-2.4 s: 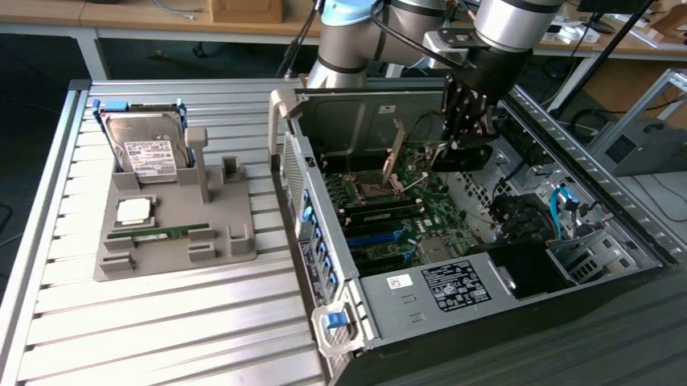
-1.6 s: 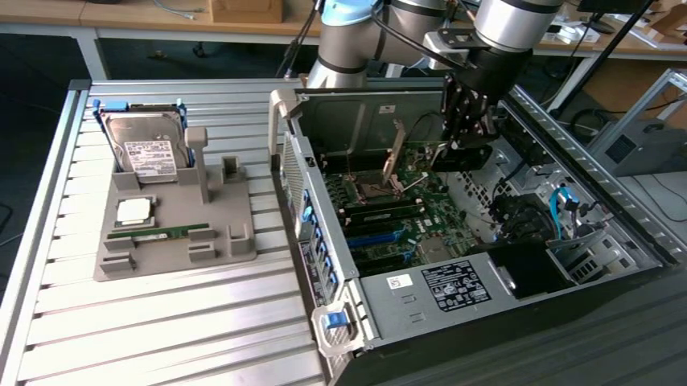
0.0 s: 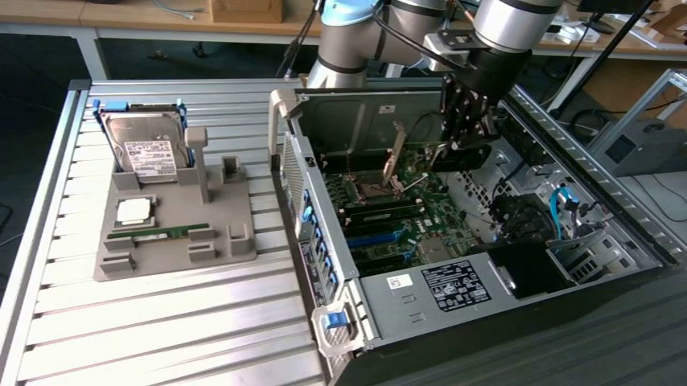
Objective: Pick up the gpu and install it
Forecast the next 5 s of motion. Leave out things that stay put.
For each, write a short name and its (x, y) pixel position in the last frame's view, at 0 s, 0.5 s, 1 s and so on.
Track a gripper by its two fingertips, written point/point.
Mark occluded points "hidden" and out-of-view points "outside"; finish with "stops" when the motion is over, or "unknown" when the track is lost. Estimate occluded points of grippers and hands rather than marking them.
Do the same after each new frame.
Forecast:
black graphics card with metal bracket: (440, 155) (438, 157) (436, 158) (434, 159) (432, 160) (430, 161) (428, 161) (427, 162) stops
robot gripper: (453, 150)/(451, 144) (451, 151)/(449, 145) (449, 152)/(447, 146) (447, 153)/(445, 147) (445, 154)/(443, 148) (444, 155)/(441, 149) (442, 156)/(440, 149) (441, 157)/(439, 151) stops

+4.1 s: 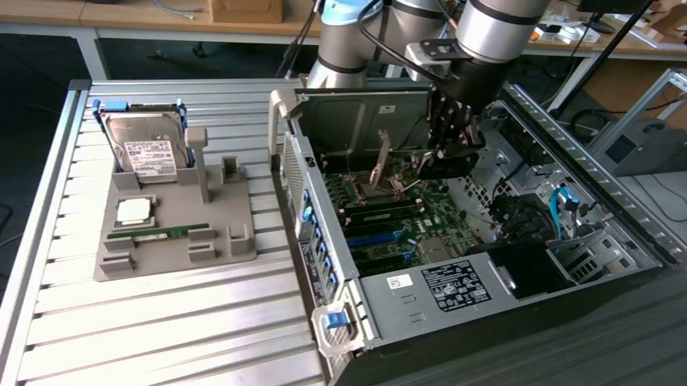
black graphics card with metal bracket: (425, 164) (424, 165) (422, 166) (421, 167) (419, 168) (418, 169) (415, 172) (414, 174) (413, 176) (412, 178) (408, 180)
robot gripper: (439, 159)/(437, 152) (438, 160)/(436, 153) (436, 161)/(434, 154) (435, 161)/(433, 155) (433, 162)/(431, 156) (432, 164)/(430, 157) (429, 166)/(427, 160) (428, 169)/(426, 162) (427, 171)/(425, 165) (426, 173)/(424, 166) (422, 175)/(420, 168)

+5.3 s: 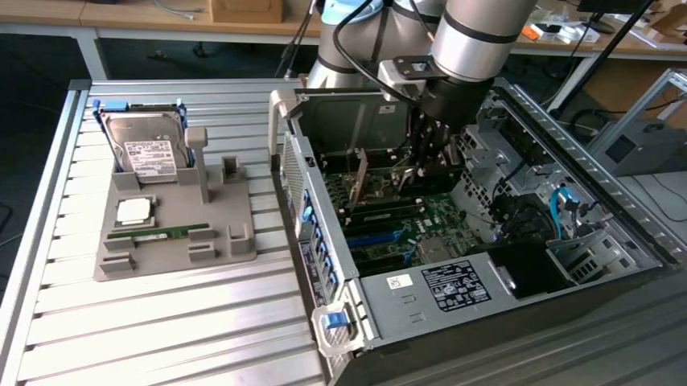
black graphics card with metal bracket: (406, 181) (404, 183) (402, 185) (400, 187) (397, 191) (395, 193) (394, 195) (393, 196) stops
robot gripper: (420, 176)/(418, 169) (418, 178)/(415, 171) (416, 180)/(413, 174) (414, 183)/(411, 176) (411, 187)/(409, 180) (408, 189)/(406, 183) (407, 191)/(404, 185) (406, 193)/(404, 187) stops

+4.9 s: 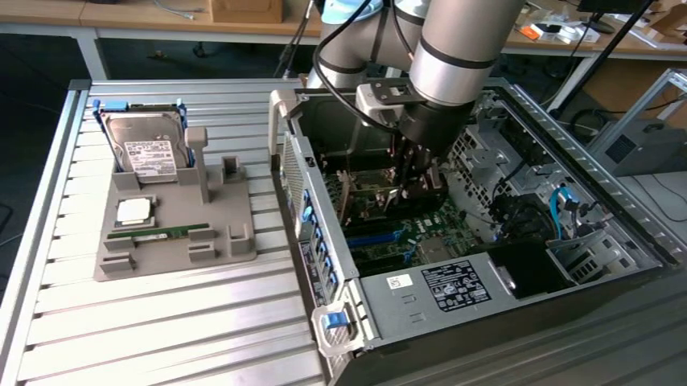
black graphics card with metal bracket: (391, 200) (390, 202) (389, 203) (388, 205) (387, 208) (385, 211) (383, 215) (380, 218) (378, 220) stops
robot gripper: (404, 197)/(401, 191) (403, 199)/(401, 192) (402, 200)/(400, 194) (402, 202)/(399, 196) (400, 205)/(398, 199) (398, 208)/(396, 202) (396, 211)/(394, 205) (393, 214)/(391, 208) (391, 217)/(389, 211) stops

